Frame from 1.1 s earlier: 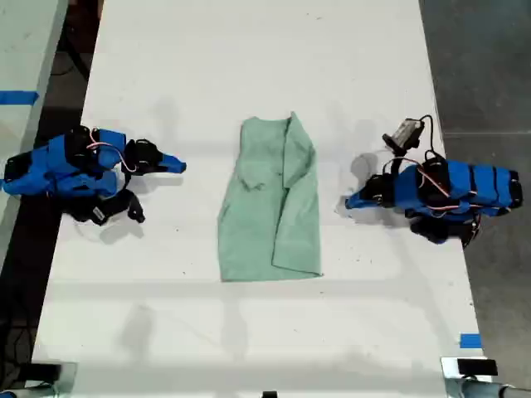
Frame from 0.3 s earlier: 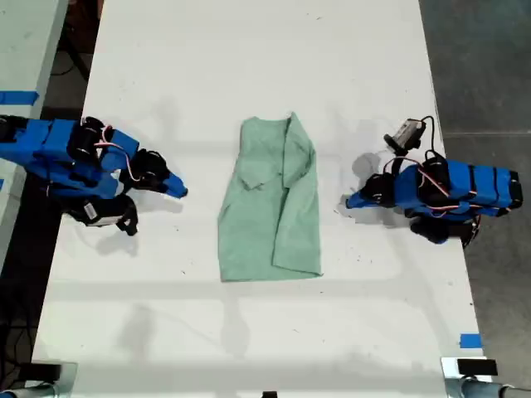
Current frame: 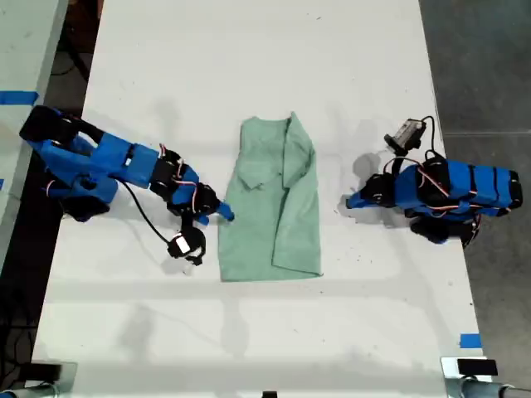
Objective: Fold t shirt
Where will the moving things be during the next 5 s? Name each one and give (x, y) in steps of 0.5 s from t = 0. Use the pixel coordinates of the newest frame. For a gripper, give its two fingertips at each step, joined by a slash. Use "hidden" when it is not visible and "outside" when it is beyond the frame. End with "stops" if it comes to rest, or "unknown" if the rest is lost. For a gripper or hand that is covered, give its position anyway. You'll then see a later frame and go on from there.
robot's left gripper: (215, 221)/(229, 219) (224, 234)/(226, 234) (239, 227)/(239, 227) (279, 218)/(281, 218) (255, 171)/(255, 171) (187, 186)/(187, 186) stops

